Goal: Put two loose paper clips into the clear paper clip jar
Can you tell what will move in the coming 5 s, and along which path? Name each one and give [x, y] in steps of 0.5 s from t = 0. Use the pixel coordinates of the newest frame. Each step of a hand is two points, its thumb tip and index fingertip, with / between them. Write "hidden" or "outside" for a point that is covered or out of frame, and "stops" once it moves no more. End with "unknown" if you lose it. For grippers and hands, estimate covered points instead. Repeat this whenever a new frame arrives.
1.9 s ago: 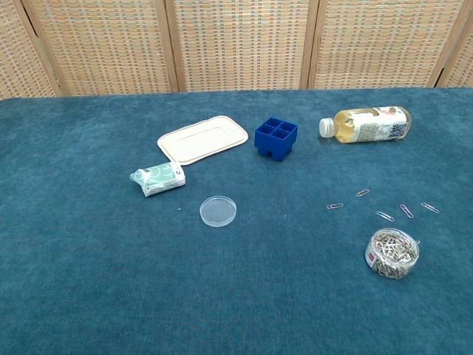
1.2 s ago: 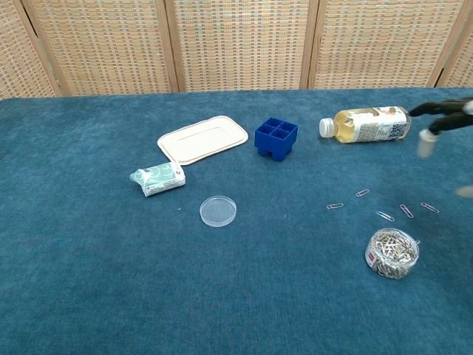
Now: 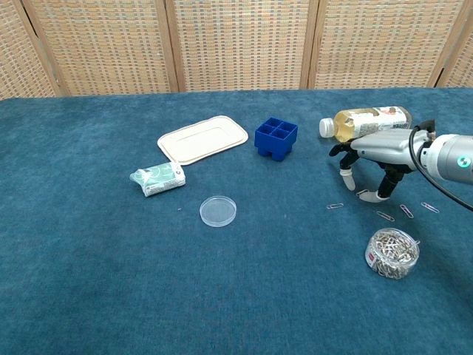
metal paper clip: [362, 193] [362, 193] [364, 195] [362, 189] [361, 181] [383, 212] [400, 234] [408, 244] [409, 250] [415, 250] [415, 250]
five-fingered robot hand: [361, 197]/[352, 189] [364, 197]/[356, 189] [364, 196]/[361, 193] [361, 192]/[359, 189] [361, 183]/[358, 180] [382, 215]/[380, 211] [401, 237]/[397, 232] [410, 247]/[400, 236] [403, 234]/[386, 216] [377, 206]/[363, 188] [344, 205]/[334, 189]

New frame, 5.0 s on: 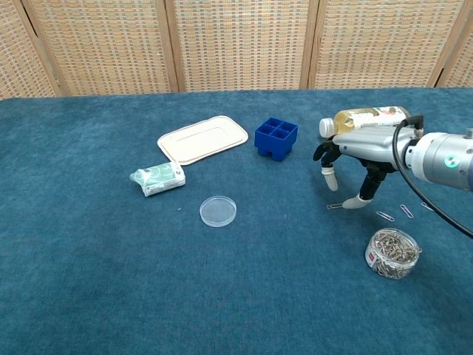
metal paper clip: [335, 206] [335, 206] [335, 206] [335, 206] [335, 205] [331, 195] [387, 209] [397, 233] [399, 245] stops
five-fingered robot hand: [344, 205]/[334, 189] [335, 200]/[329, 191] [335, 207]/[329, 197] [334, 209]/[330, 201] [333, 208]/[332, 203] [330, 197]/[329, 194] [387, 212]/[384, 209] [398, 236]/[394, 231] [404, 249]/[393, 238] [406, 239]/[386, 221] outside

